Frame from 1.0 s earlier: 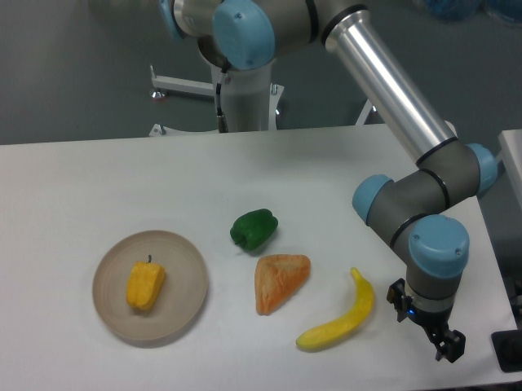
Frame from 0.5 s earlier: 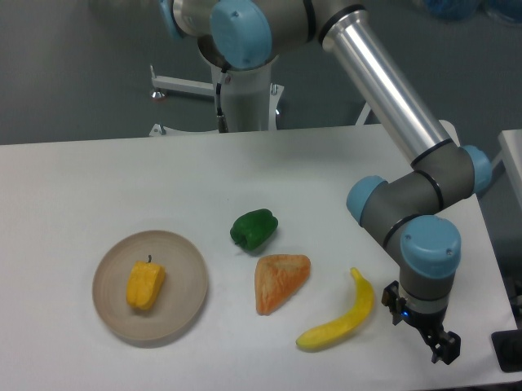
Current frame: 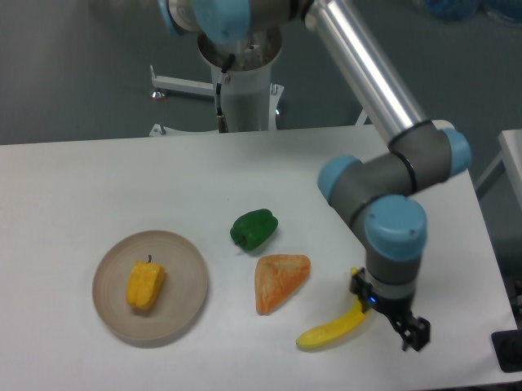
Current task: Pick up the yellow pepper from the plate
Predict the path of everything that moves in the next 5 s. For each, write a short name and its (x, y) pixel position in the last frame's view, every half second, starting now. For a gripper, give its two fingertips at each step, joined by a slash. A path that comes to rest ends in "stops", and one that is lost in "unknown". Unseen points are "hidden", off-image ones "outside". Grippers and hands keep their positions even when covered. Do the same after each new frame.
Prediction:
yellow bell pepper: (145, 285) (145, 285) (145, 285) (145, 285) (145, 285) (144, 285) (142, 286) (141, 286) (178, 282) (249, 271) (287, 266)
gripper: (410, 348)/(370, 312) (338, 293)/(296, 267) (248, 279)/(202, 263) (183, 273)/(139, 258) (170, 272)/(128, 256) (165, 277)/(124, 260) (160, 279)/(126, 265) (153, 278)/(133, 269) (179, 277)/(159, 267) (268, 263)/(248, 252) (318, 258)/(298, 245)

